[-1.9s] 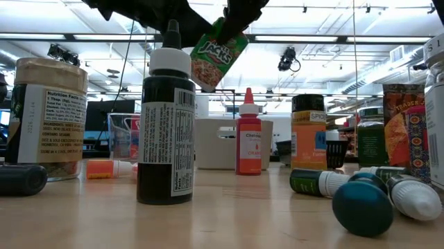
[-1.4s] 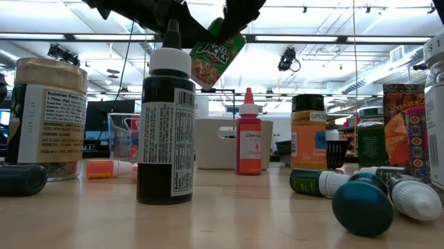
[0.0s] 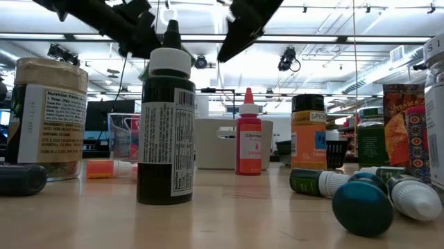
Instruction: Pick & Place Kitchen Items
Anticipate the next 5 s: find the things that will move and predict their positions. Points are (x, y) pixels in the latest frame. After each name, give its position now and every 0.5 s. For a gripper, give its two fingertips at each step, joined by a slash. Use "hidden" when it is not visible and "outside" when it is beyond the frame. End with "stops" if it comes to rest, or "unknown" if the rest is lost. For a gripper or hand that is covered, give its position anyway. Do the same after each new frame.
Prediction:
green Apple Jacks cereal pouch: (165, 67) (168, 59) (171, 51) (174, 48) (177, 61) (178, 65) (181, 68) (185, 74) (179, 79) (164, 86) (153, 112)
robot's left gripper: (167, 60)/(171, 58) (168, 51)/(171, 48) (171, 41)/(172, 37) (172, 39)/(173, 34) (171, 42)/(173, 36) (174, 47)/(177, 42) (181, 52)/(183, 46) (184, 64)/(186, 62) (182, 66)/(184, 64) (156, 60)/(158, 60) (145, 92)/(148, 92)
robot's right gripper: (217, 63)/(221, 62) (195, 52)/(198, 59) (188, 32)/(189, 38) (185, 31)/(186, 36) (189, 46)/(190, 50) (190, 51)/(191, 54) (193, 58)/(195, 60) (195, 61)/(197, 63) (195, 60)/(198, 65) (199, 66)/(204, 72) (199, 66)/(204, 72)

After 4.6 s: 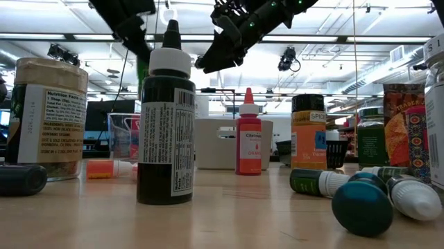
green Apple Jacks cereal pouch: (160, 87) (152, 118) (148, 135) (142, 138) stops
robot's left gripper: (150, 65)/(152, 66) (142, 100)/(145, 100) (140, 121)/(144, 122) (135, 121)/(140, 124) (133, 105)/(140, 111) (154, 80)/(159, 81) (166, 67)/(168, 65) (167, 66)/(169, 61) (169, 63)/(173, 56) (171, 61)/(174, 55) (171, 60)/(173, 56)
robot's right gripper: (199, 66)/(204, 72) (199, 66)/(204, 72) (199, 66)/(204, 72) (199, 66)/(204, 72) (199, 66)/(204, 72) (203, 72)/(211, 77) (196, 51)/(200, 57) outside/(250, 12) outside/(360, 1) outside outside

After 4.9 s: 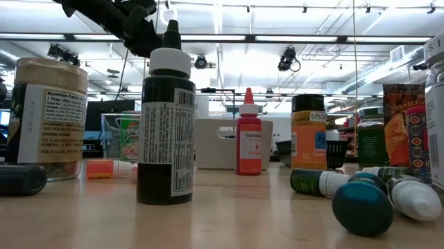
red Froot Loops cereal pouch: hidden hidden hidden hidden hidden hidden hidden hidden hidden (225, 46) (218, 56)
robot's left gripper: (171, 60)/(173, 56) (171, 60)/(173, 56) (173, 57)/(175, 52) (174, 55)/(177, 50) (174, 54)/(177, 50) (174, 54)/(177, 50) (173, 57)/(175, 53) (173, 56)/(176, 52) (183, 37)/(182, 28) (184, 35)/(182, 25) (201, 36)/(199, 25)
robot's right gripper: outside outside outside outside outside outside outside outside outside/(361, 2) (242, 19)/(242, 24) (215, 51)/(215, 53)

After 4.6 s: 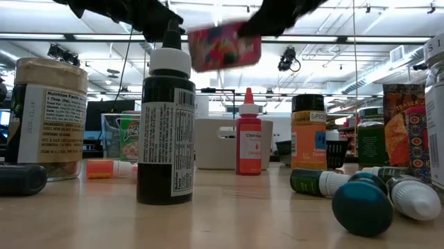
red Froot Loops cereal pouch: (225, 46) (216, 58) (208, 70) (203, 77) (205, 76) (207, 74) (207, 74) (206, 74) (206, 70) (198, 44) (188, 14)
robot's left gripper: (185, 30)/(182, 20) (205, 42)/(205, 33) (206, 69)/(207, 66) (201, 73)/(202, 71) (203, 71)/(204, 69) (206, 67)/(207, 65) (206, 67)/(207, 66) (206, 68)/(207, 67) (206, 65)/(207, 64) (194, 6)/outside outside
robot's right gripper: (237, 39)/(237, 43) (213, 61)/(213, 62) (208, 67)/(208, 67) (208, 68)/(208, 67) (213, 64)/(214, 62) (213, 60)/(215, 58) (214, 61)/(215, 59) (219, 65)/(219, 62) (244, 66)/(244, 63) (234, 36)/(239, 41) (221, 1)/(226, 13)

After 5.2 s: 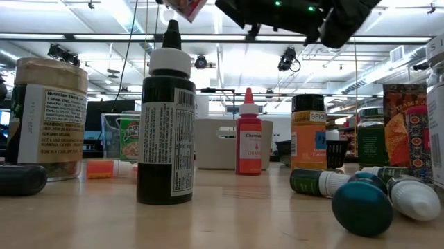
red Froot Loops cereal pouch: (185, 2) (185, 2) (185, 1) (186, 0) (188, 1) (190, 15) (192, 49) (182, 61) (174, 67) stops
robot's left gripper: outside outside outside outside outside outside (185, 21)/(181, 8) (180, 34)/(174, 23) (176, 51)/(170, 42) (178, 57)/(171, 49) (177, 56)/(172, 50)
robot's right gripper: outside/(214, 3) (203, 2)/(208, 15) outside/(208, 8) outside outside outside/(194, 7) (191, 49)/(196, 55) (183, 57)/(187, 64) (172, 72)/(177, 78) stops

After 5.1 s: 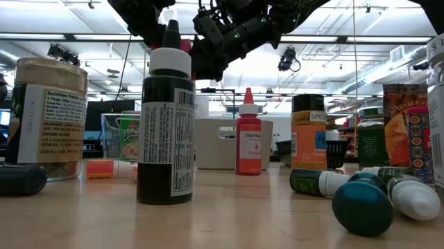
red Froot Loops cereal pouch: (172, 70) (165, 76) (155, 73) (140, 108) (137, 134) stops
robot's left gripper: (176, 57)/(171, 51) (167, 65)/(164, 63) (152, 59)/(150, 57) (140, 93)/(140, 92) (138, 116)/(138, 117) (136, 117)/(136, 118) (136, 112)/(135, 115) (145, 89)/(146, 93) (157, 55)/(162, 52) (163, 49)/(166, 42) (165, 62)/(168, 56)
robot's right gripper: (172, 71)/(176, 78) (177, 82)/(185, 89) (182, 88)/(190, 97) (183, 89)/(190, 97) (182, 89)/(190, 97) (182, 89)/(190, 97) (182, 89)/(190, 97) (183, 89)/(190, 97) (182, 88)/(190, 92) (181, 79)/(188, 86) (222, 58)/(226, 65)

